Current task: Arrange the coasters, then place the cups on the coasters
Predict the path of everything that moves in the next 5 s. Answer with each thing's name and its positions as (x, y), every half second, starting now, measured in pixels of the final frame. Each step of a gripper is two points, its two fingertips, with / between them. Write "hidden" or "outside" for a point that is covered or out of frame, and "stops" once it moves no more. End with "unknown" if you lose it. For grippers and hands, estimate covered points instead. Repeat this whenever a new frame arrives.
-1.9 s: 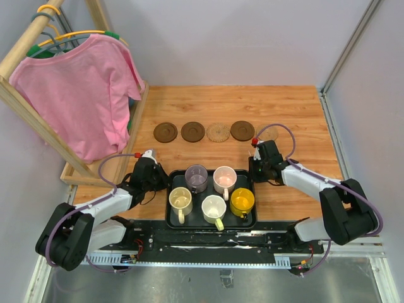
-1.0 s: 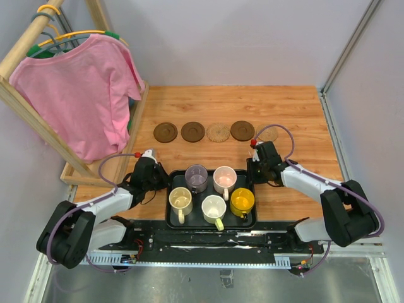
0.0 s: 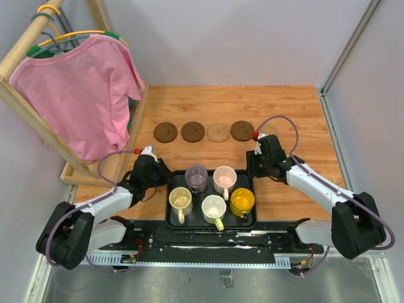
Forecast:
yellow glass mug: (242, 202) (242, 202) (242, 202) (242, 202) (242, 202) (242, 202) (242, 202) (242, 201) (243, 200) (243, 199) (254, 182)
robot's left gripper: (169, 176)/(174, 174) (161, 155)/(173, 152) (145, 158)/(158, 154) (149, 165)/(164, 161) (157, 174)/(172, 172) (160, 175)/(175, 173) stops
robot's right gripper: (246, 173)/(255, 172) (253, 161)/(266, 159) (264, 170)/(281, 167) (259, 185)/(276, 181) (249, 199)/(263, 194) (241, 215)/(255, 207) (243, 217)/(256, 211) (246, 216)/(254, 212) (245, 215)/(254, 212) (246, 212)/(249, 211) (253, 207)/(255, 206)

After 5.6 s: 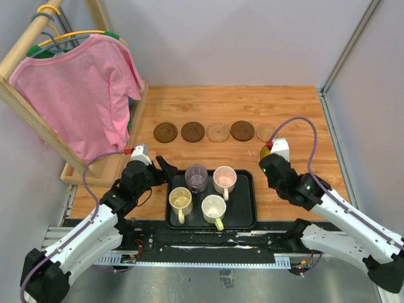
yellow glass mug: (271, 158) (273, 135) (270, 123) (270, 121) (270, 121) (270, 124) stops
robot's left gripper: (161, 171)/(176, 168) (160, 153)/(176, 149) (151, 147)/(165, 141) (152, 147)/(166, 141) (153, 148)/(167, 142) (153, 148)/(167, 142) stops
robot's right gripper: (273, 173)/(276, 173) (273, 149)/(276, 149) (269, 136)/(272, 136) (270, 132)/(272, 132) (270, 133)/(273, 133) (270, 136)/(272, 136) (270, 138)/(273, 138) (270, 138)/(272, 138) (264, 138)/(277, 137) (267, 135)/(281, 135) (246, 159)/(261, 156)

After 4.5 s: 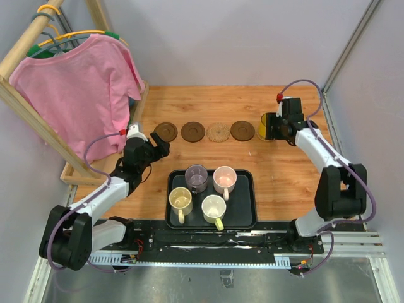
pink mug: (225, 181) (225, 181) (225, 181) (225, 181) (225, 180) (225, 179) (225, 179) (225, 179) (226, 179) (230, 167) (240, 135)
robot's left gripper: (154, 149)/(168, 143) (154, 150)/(168, 145) (156, 152)/(170, 147) (157, 155)/(170, 150) stops
robot's right gripper: (267, 135)/(281, 135) (247, 158)/(261, 156) (230, 179)/(246, 174) (221, 193)/(238, 186) (229, 196)/(244, 190) (231, 195)/(243, 190) (228, 194)/(238, 190) (230, 193)/(232, 191) (231, 192)/(233, 191) (236, 182)/(238, 181) (242, 146)/(245, 146)

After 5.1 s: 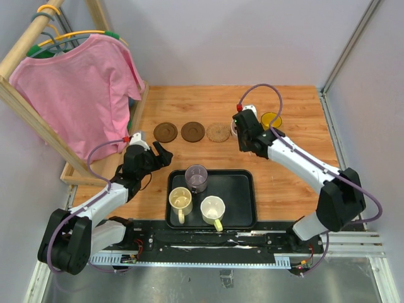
pink mug: (242, 131) (244, 126) stops
robot's right gripper: (244, 144)/(247, 144) (246, 136)/(249, 136) (244, 132)/(247, 132) (246, 135)/(248, 135) (245, 137)/(248, 136) (244, 137)/(246, 137) (240, 137)/(251, 137) (240, 138)/(253, 138) (229, 173)/(243, 168) (219, 201)/(234, 190) (216, 222)/(232, 209)

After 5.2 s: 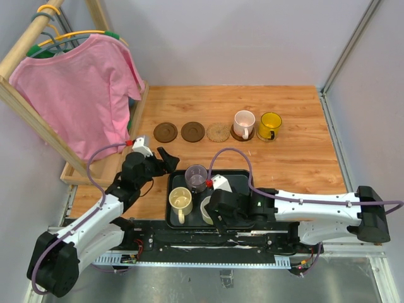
white mug with green handle: (213, 211) (213, 211) (213, 210) (214, 207) (216, 184) hidden (218, 120) (218, 121) stops
robot's right gripper: (216, 225)/(230, 213) (217, 226)/(227, 218) (219, 226)/(225, 221) (222, 224)/(224, 222) (224, 203)/(227, 201) (222, 154)/(225, 153) (219, 135)/(221, 135) stops

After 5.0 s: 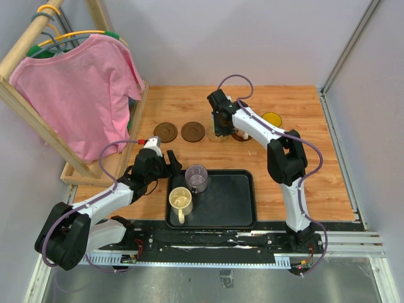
robot's left gripper: (165, 166)/(181, 165) (165, 166)/(182, 165) (166, 166)/(182, 164) (166, 166)/(182, 165) (166, 166)/(182, 165) (166, 162)/(183, 161) (178, 170)/(195, 173) (185, 184)/(201, 190) (185, 184)/(202, 190) (187, 179)/(204, 186) (193, 178)/(206, 186)
robot's right gripper: (220, 136)/(223, 136) (221, 137)/(223, 137) (221, 138)/(223, 138) (214, 138)/(224, 137) (211, 138)/(225, 136) (214, 135)/(231, 133) (231, 142)/(250, 140) (237, 146)/(256, 145) stops

